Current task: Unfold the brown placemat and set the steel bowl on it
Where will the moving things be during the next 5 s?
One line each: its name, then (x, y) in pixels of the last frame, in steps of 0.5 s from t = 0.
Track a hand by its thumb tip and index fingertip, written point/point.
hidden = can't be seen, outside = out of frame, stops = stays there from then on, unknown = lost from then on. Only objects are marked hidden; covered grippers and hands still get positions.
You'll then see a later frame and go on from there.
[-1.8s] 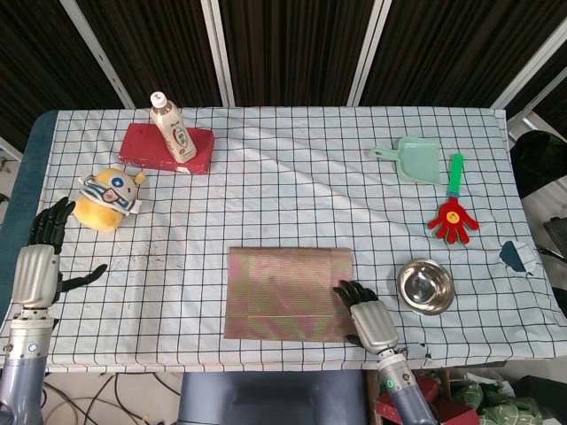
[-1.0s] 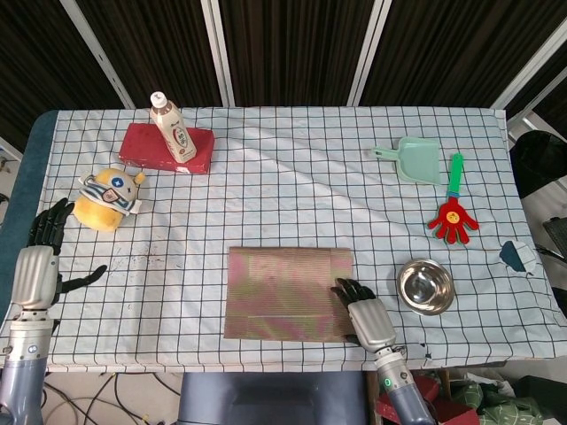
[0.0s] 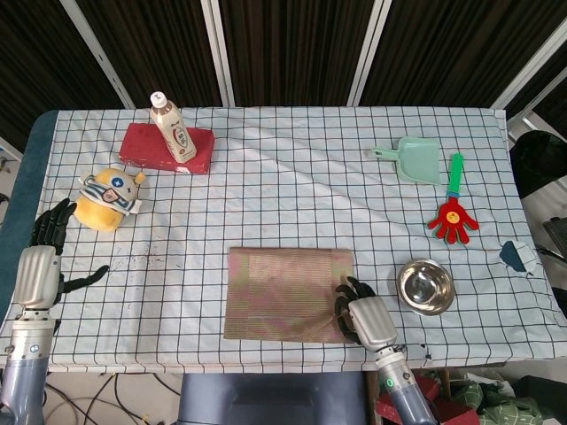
brown placemat: (289, 294) (288, 296) (299, 283) (305, 267) (299, 248) (299, 243) stops
left robot hand: (108, 267)/(75, 205) (108, 267)/(76, 205) (110, 271)/(82, 208) (111, 274)/(86, 211) (112, 274)/(86, 210) (114, 276)/(88, 211) (115, 278)/(93, 214) (114, 282)/(98, 219) (121, 292)/(117, 230) (163, 302)/(181, 248) (239, 309)/(265, 280)
right robot hand: (339, 319)/(338, 312) (334, 317)/(331, 309) (341, 262)/(344, 253) (347, 212)/(354, 201) (336, 193)/(351, 172) (315, 199)/(342, 155) (333, 211)/(355, 154) (391, 248)/(403, 185) (454, 294)/(472, 232) (470, 300)/(490, 238) (476, 295)/(500, 234)

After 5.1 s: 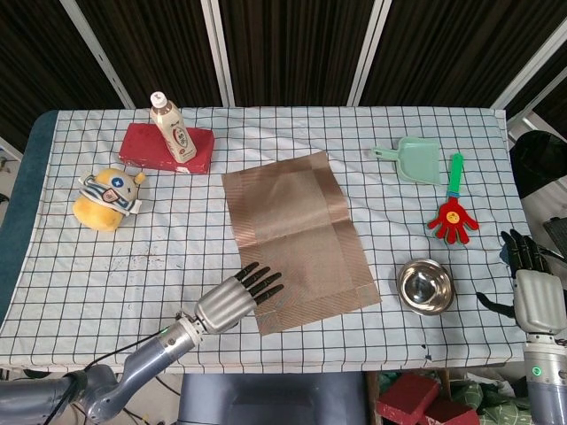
brown placemat: (296, 243) (296, 243) (296, 243) (296, 243) (297, 241) (298, 241) (297, 241) (290, 253) (269, 278) (259, 268) (256, 258)
left robot hand: (255, 310)/(283, 287) (269, 322)/(290, 309) (272, 325)/(288, 314) (273, 325)/(286, 316) (277, 321)/(289, 313) (278, 319)/(289, 312) (276, 317)/(286, 309) (253, 326)/(264, 319) (218, 345)/(229, 338) (193, 298)/(203, 290) (186, 262)/(194, 253)

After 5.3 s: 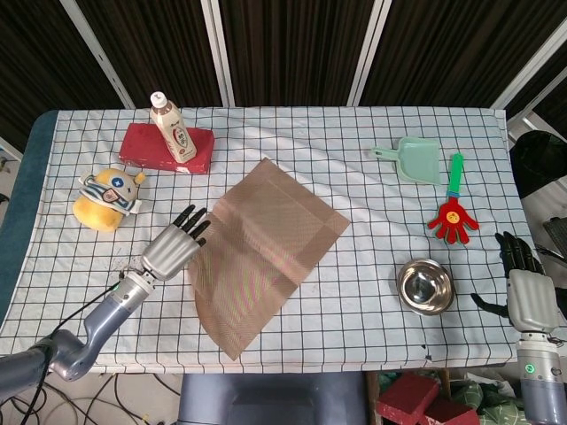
brown placemat: (260, 253) (258, 245) (249, 236) (241, 235) stops
left robot hand: (197, 251)/(205, 241) (196, 228)/(202, 217) (183, 208)/(188, 196) (166, 207)/(172, 185) (148, 230)/(153, 187) (124, 253)/(121, 199) (98, 269)/(83, 212) (101, 267)/(85, 209) (102, 265)/(85, 207) stops
right robot hand: (471, 295)/(496, 235) (471, 295)/(495, 235) (471, 295)/(495, 235) (471, 295)/(494, 235) (469, 293)/(493, 233) (452, 277)/(466, 217) (424, 252)/(419, 192) (370, 243)/(346, 197) (348, 246)/(325, 203) (335, 247)/(314, 206) (333, 246)/(312, 207)

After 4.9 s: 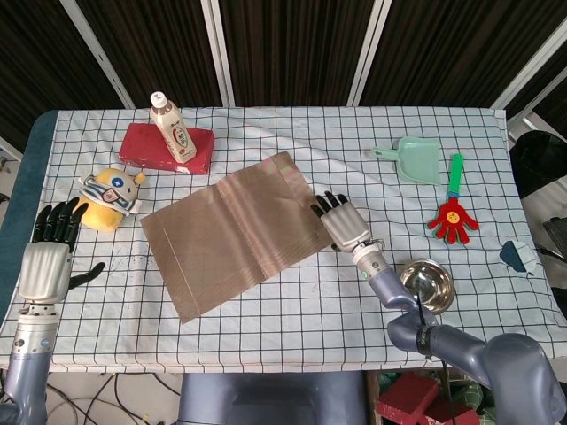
brown placemat: (238, 236) (238, 236) (237, 236) (235, 235) (234, 235) (234, 235) (236, 239) (253, 252) (266, 266) (267, 273) (270, 275)
left robot hand: (104, 264)/(87, 205) (105, 265)/(88, 205) (106, 265)/(89, 205) (106, 265)/(89, 205) (107, 265)/(89, 205) (108, 267)/(90, 206) (110, 268)/(92, 207) (112, 271)/(97, 211) (114, 275)/(100, 214) stops
right robot hand: (333, 246)/(312, 206) (333, 245)/(312, 208) (330, 244)/(311, 207) (326, 242)/(310, 209) (323, 239)/(309, 214) (320, 236)/(314, 223) (320, 242)/(314, 231) (336, 270)/(331, 259) (344, 307)/(341, 296) (341, 327)/(337, 316) (347, 325)/(343, 315)

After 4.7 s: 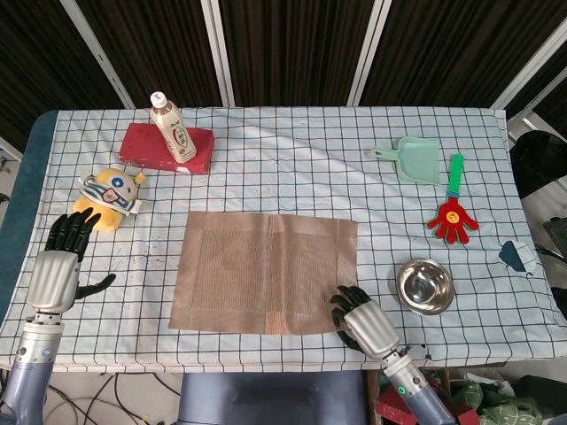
brown placemat: (266, 274) (273, 275) (276, 279) stops
steel bowl: (425, 287) (425, 287) (425, 287) (425, 287) (425, 287) (427, 284) (419, 279) (393, 271) (344, 265) (302, 267) (288, 278)
left robot hand: (114, 276)/(99, 215) (115, 277)/(101, 216) (115, 277)/(101, 216) (115, 277)/(101, 216) (115, 277)/(100, 215) (115, 276)/(99, 215) (115, 276)/(99, 215) (115, 276)/(99, 215) (113, 274)/(97, 213) (110, 270)/(92, 208) (110, 268)/(90, 207)
right robot hand: (339, 330)/(335, 320) (352, 321)/(349, 312) (349, 336)/(342, 313) (354, 328)/(346, 289) (385, 318)/(389, 283) (409, 309)/(416, 282) (411, 303)/(414, 285) (388, 296)/(390, 283) (344, 290)/(344, 279) (303, 291)/(302, 280) (297, 305)/(293, 273)

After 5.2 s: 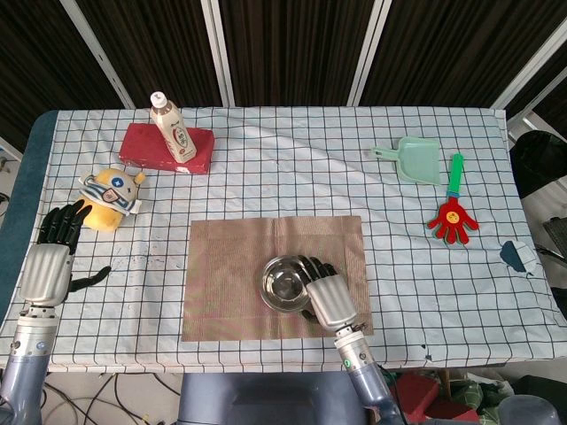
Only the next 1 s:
left robot hand: (110, 268)/(90, 207) (111, 271)/(94, 211) (106, 279)/(97, 218)
right robot hand: (303, 313)/(297, 267) (370, 310)/(361, 257) (453, 307)/(460, 246)

